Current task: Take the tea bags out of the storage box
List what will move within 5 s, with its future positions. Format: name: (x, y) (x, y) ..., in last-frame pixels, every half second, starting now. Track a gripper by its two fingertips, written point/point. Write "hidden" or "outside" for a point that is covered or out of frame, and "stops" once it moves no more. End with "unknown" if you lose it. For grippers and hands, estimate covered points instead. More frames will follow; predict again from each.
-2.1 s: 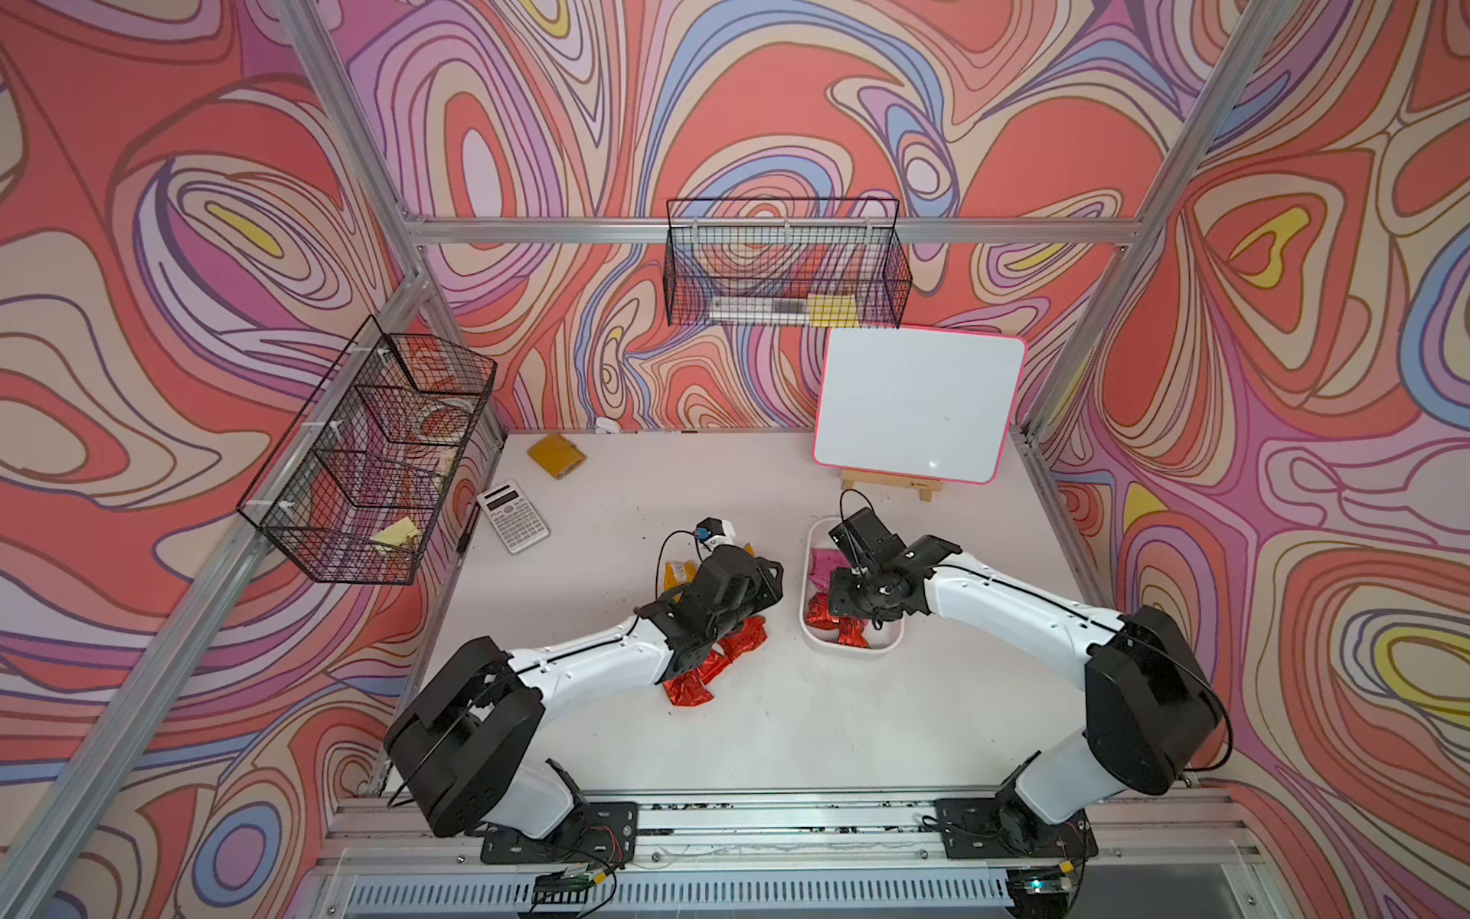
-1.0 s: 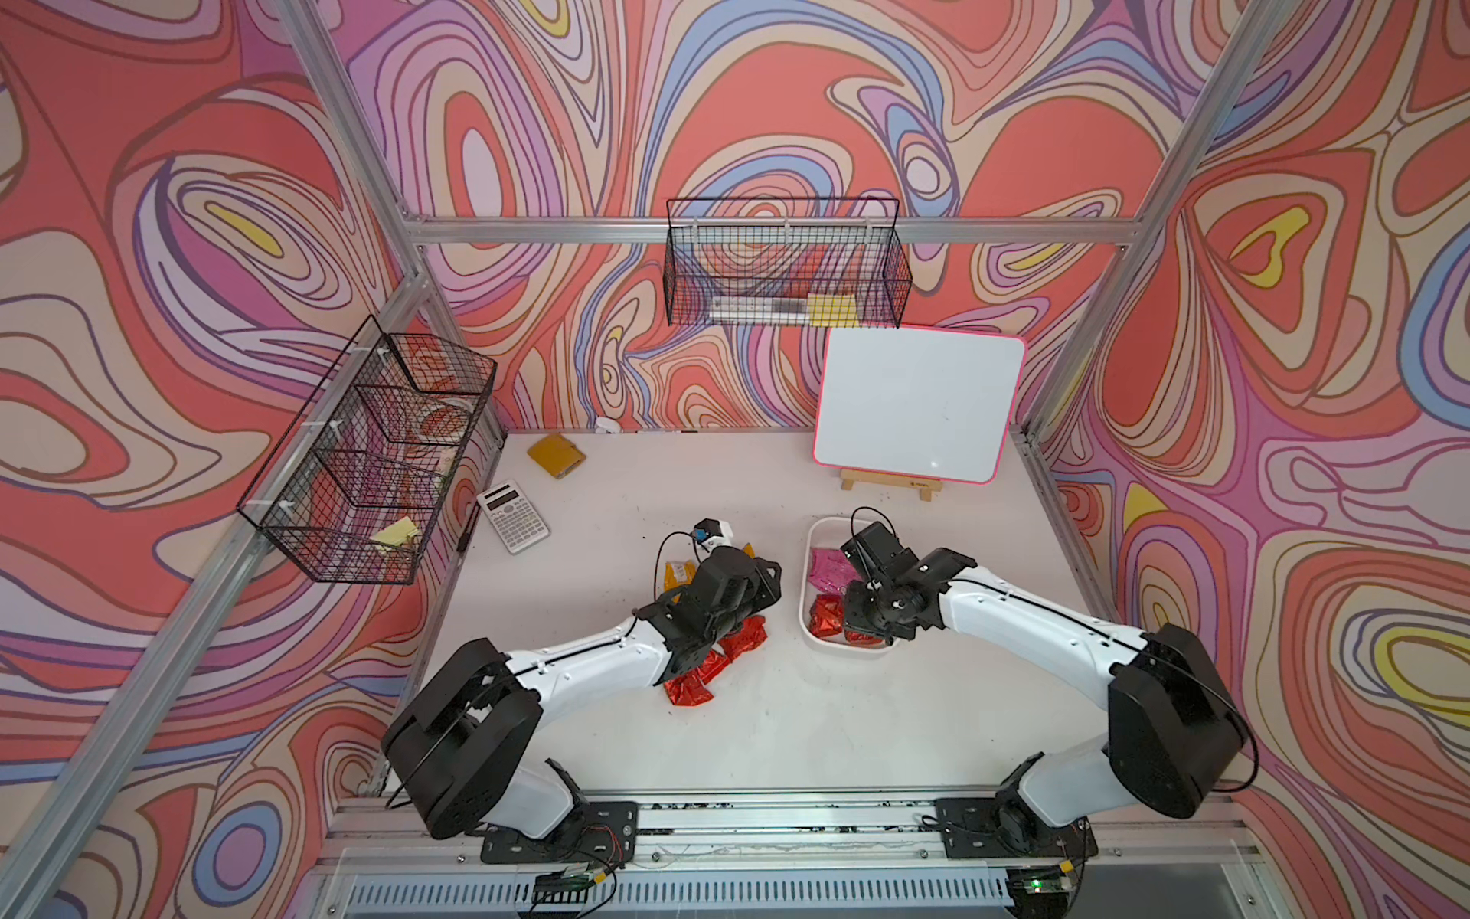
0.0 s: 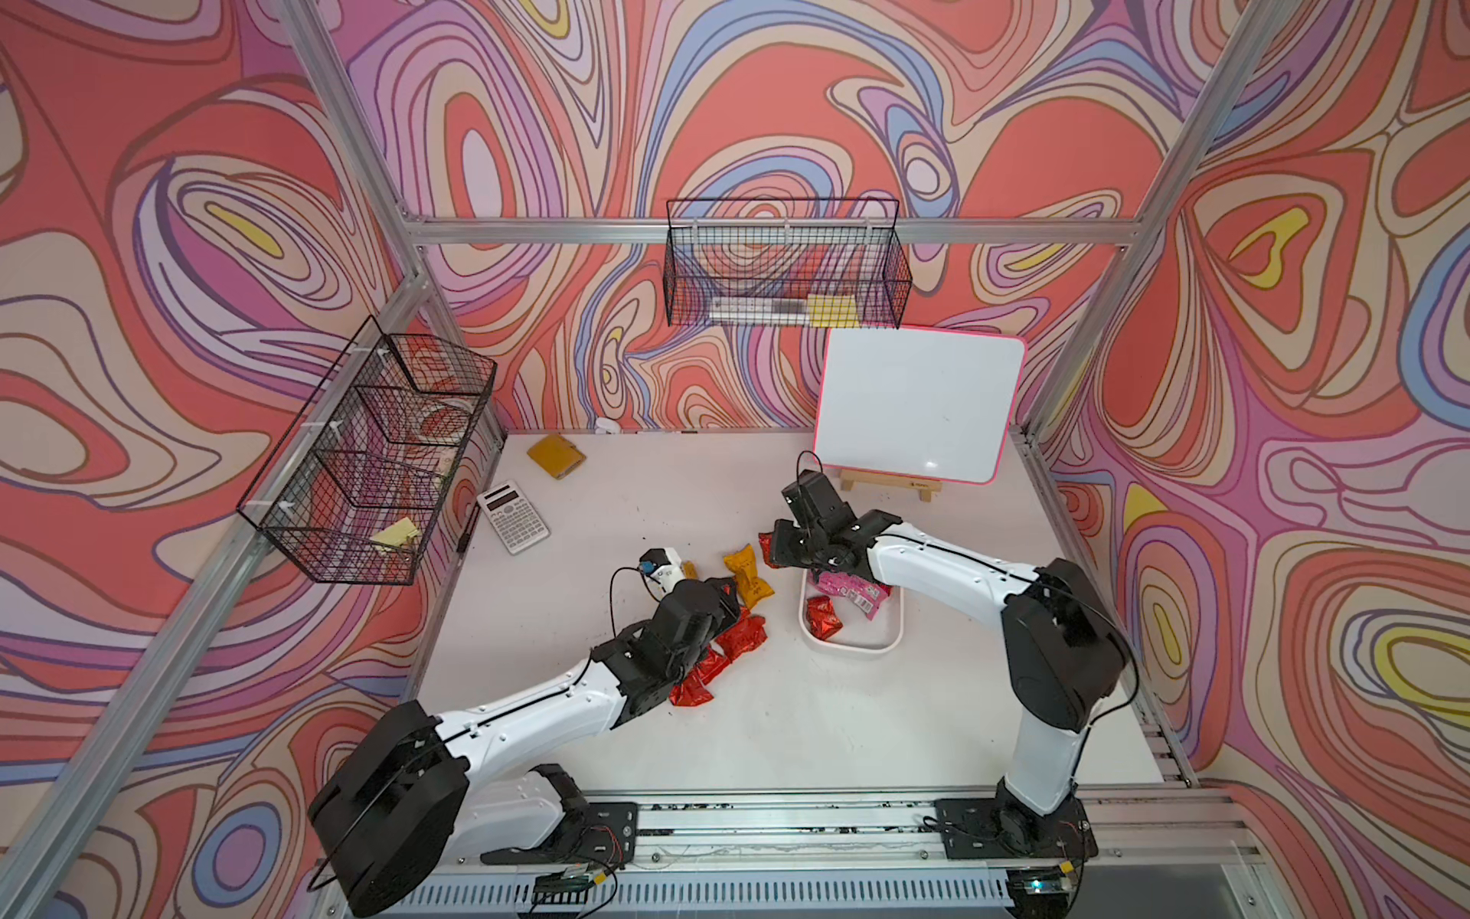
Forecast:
red tea bag: (822, 616) (822, 616) (822, 616) (822, 616) (826, 614) (843, 612) (849, 603) (790, 611) (795, 627) stops
robot's left gripper: (718, 592)/(733, 581) (718, 594)/(733, 583) (761, 587)/(779, 578) (790, 613)/(811, 604) (805, 623)/(814, 619) (818, 623)/(824, 620) (806, 609)/(826, 600) (743, 594)/(762, 583) (738, 597)/(758, 586) (759, 597)/(779, 588) (764, 596)/(784, 588)
robot's right gripper: (778, 546)/(779, 546) (771, 546)/(787, 547) (813, 573)/(844, 576) (815, 613)/(848, 618) (822, 620)/(837, 622) (847, 617)/(850, 617) (859, 602)/(862, 602) (793, 616)/(798, 615) (776, 619)/(796, 614) (837, 577)/(871, 587) (837, 572)/(868, 605)

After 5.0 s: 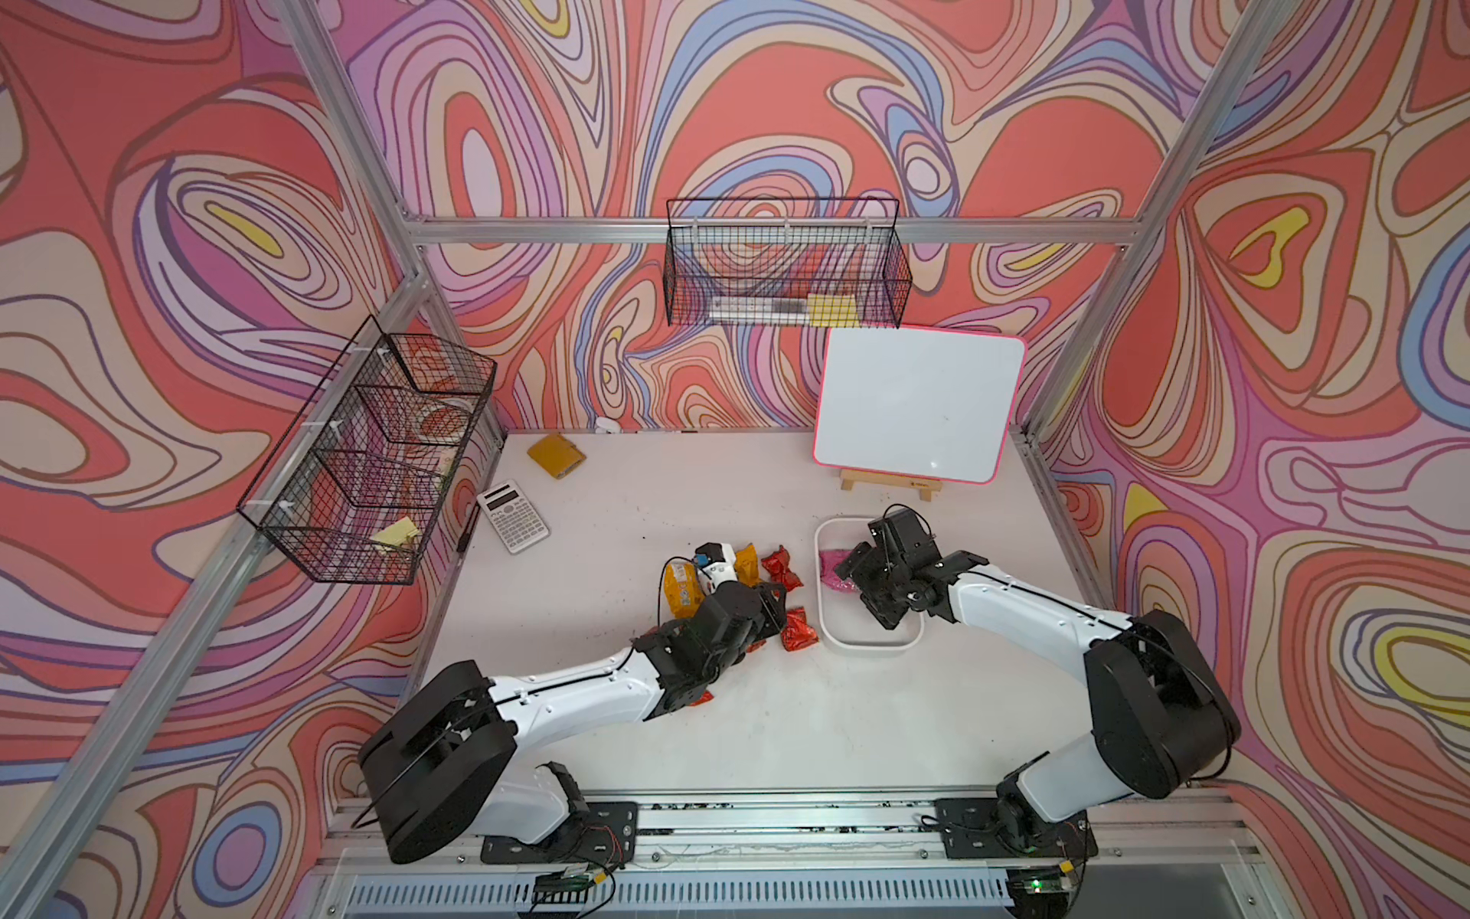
pink tea bag: (861, 579) (861, 579) (862, 571) (854, 556) (819, 517) (769, 517) stops
robot's left gripper: (764, 596)/(784, 588) (764, 596)/(784, 588) (763, 596)/(784, 588) (762, 595)/(782, 586) (755, 597)/(774, 587) (742, 600)/(760, 590) (736, 598)/(755, 587) (752, 593)/(773, 584) (793, 588)/(816, 579) (805, 600)/(827, 592) (815, 591)/(837, 584)
robot's right gripper: (838, 570)/(868, 605) (847, 575)/(862, 600) (860, 582)/(861, 583) (871, 570)/(872, 570) (816, 518)/(817, 519) (770, 519)/(770, 519) (754, 524)/(764, 530) (792, 489)/(815, 501) (850, 568)/(874, 593) (849, 558)/(867, 583) (854, 558)/(859, 565)

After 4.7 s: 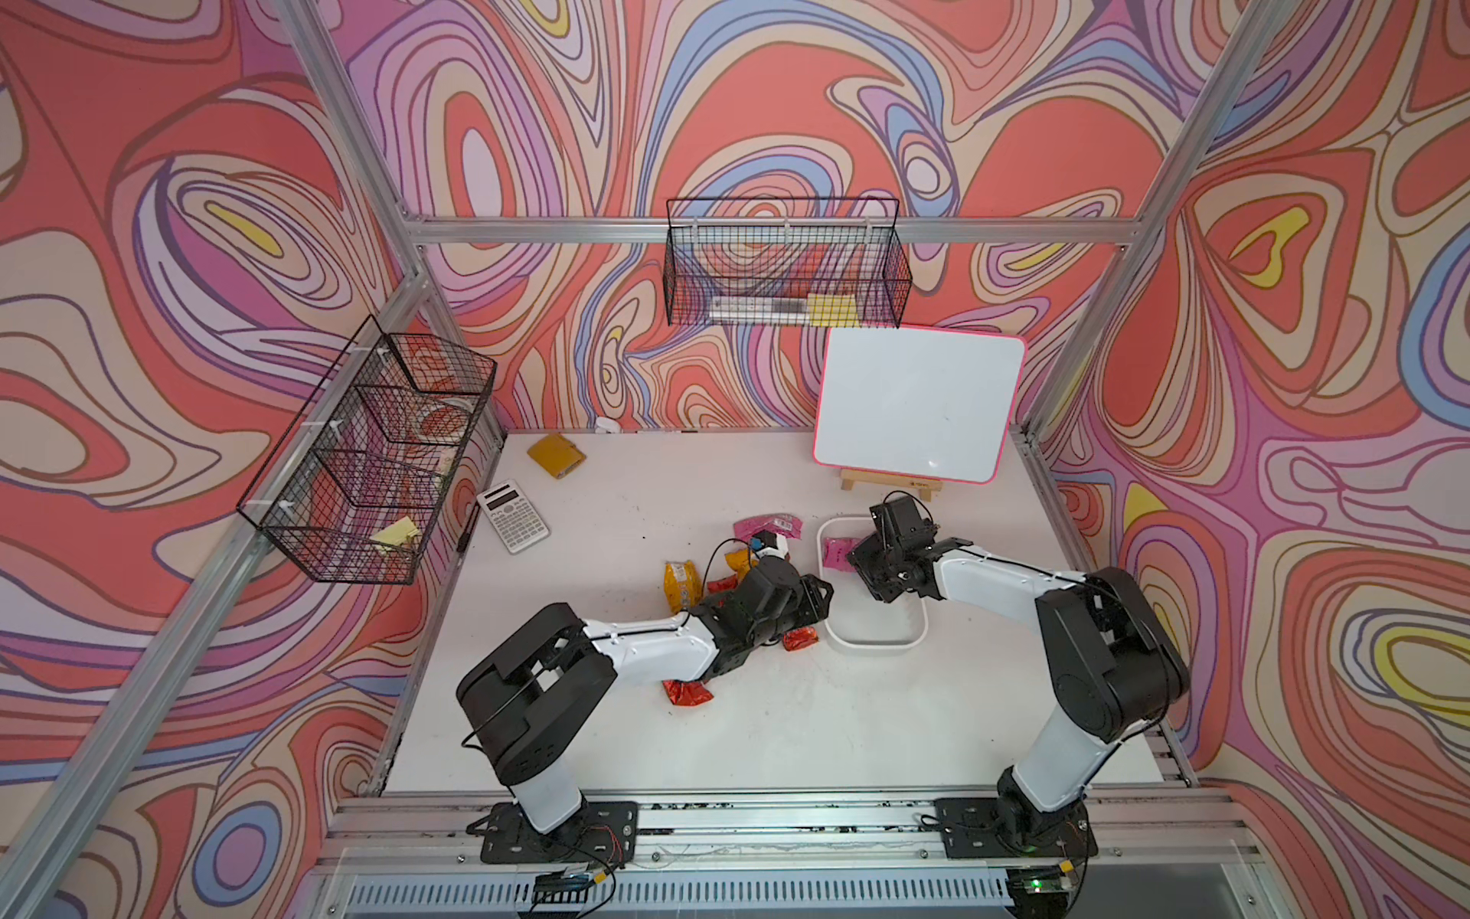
pink tea bag: (859, 556) (859, 556) (873, 558) (901, 556) (884, 545) (809, 562) (808, 583) (813, 588) (813, 588) (813, 588) hidden
robot's left gripper: (810, 596)/(832, 589) (816, 593)/(837, 587) (824, 598)/(842, 593) (845, 602)/(854, 600) (808, 589)/(831, 584) (732, 581)/(754, 570) (733, 584)/(754, 572) (759, 584)/(782, 575) (821, 589)/(846, 583) (838, 598)/(861, 593) (843, 609)/(859, 605)
robot's right gripper: (851, 557)/(865, 578) (856, 560)/(857, 562) (875, 561)/(876, 561) (916, 567)/(916, 568) (894, 543)/(894, 543) (809, 551)/(809, 551) (806, 584)/(817, 581) (825, 545)/(852, 545) (875, 554)/(901, 561) (873, 541)/(899, 540) (883, 542)/(910, 540)

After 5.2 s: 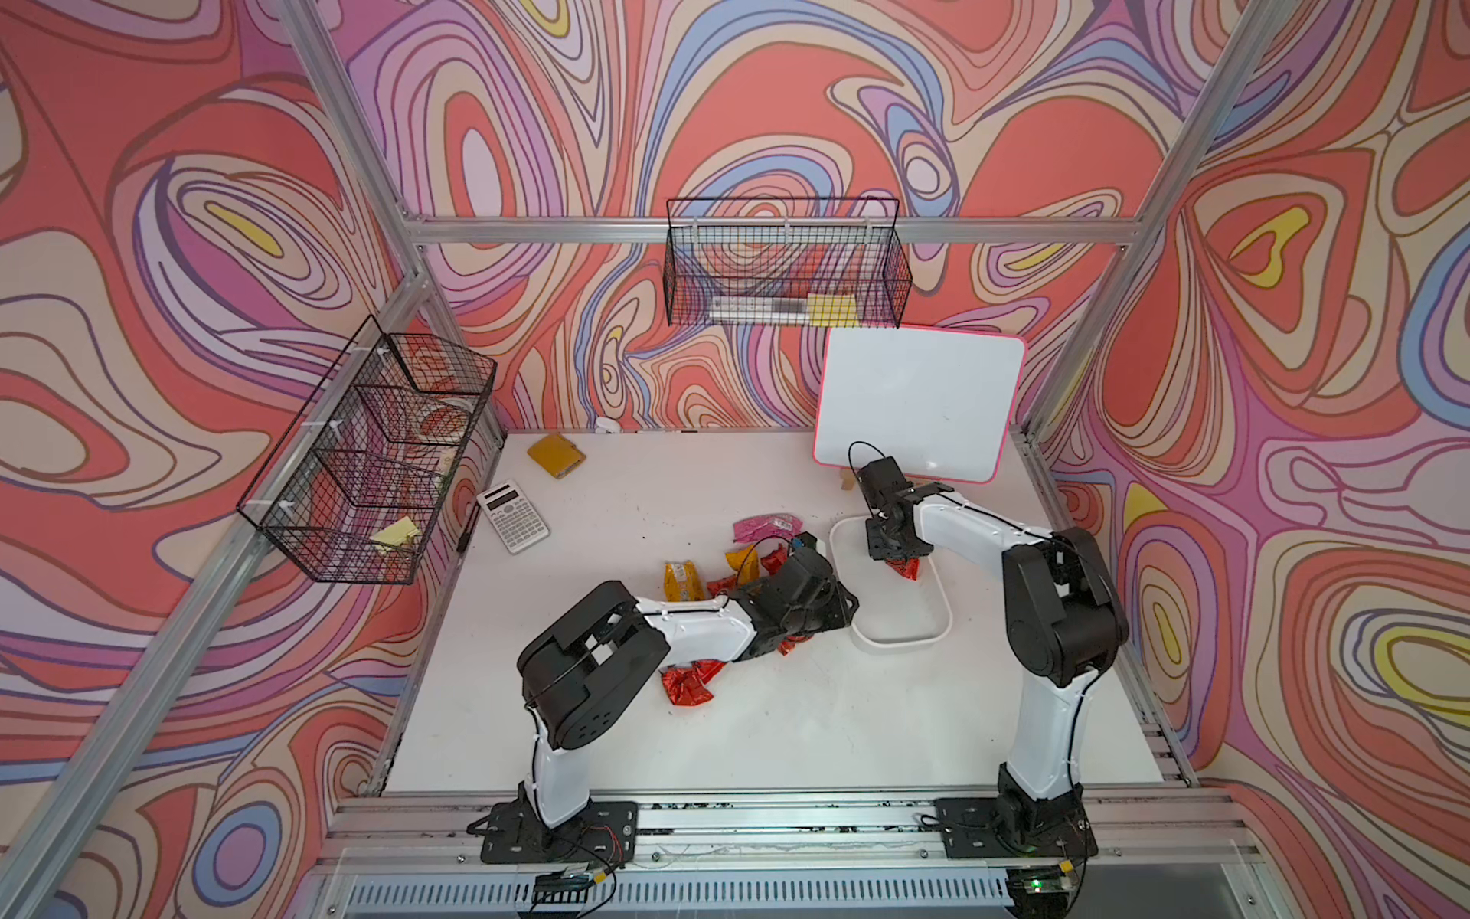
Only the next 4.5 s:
red tea bag: (903, 563) (899, 569) (893, 558) (809, 628) (765, 683) stops
robot's left gripper: (845, 607)/(859, 604) (847, 609)/(856, 607) (838, 591)/(861, 586) (743, 586)/(766, 574) (694, 592)/(717, 576) (644, 583)/(677, 559) (542, 580)/(599, 552) (524, 601)/(583, 582) (545, 571)/(603, 563) (557, 556)/(613, 551)
robot's right gripper: (885, 547)/(911, 545) (893, 554)/(893, 554) (901, 538)/(901, 538) (806, 638)/(806, 638) (748, 691)/(762, 682) (806, 567)/(849, 558) (954, 526)/(1002, 538) (942, 534)/(987, 541) stops

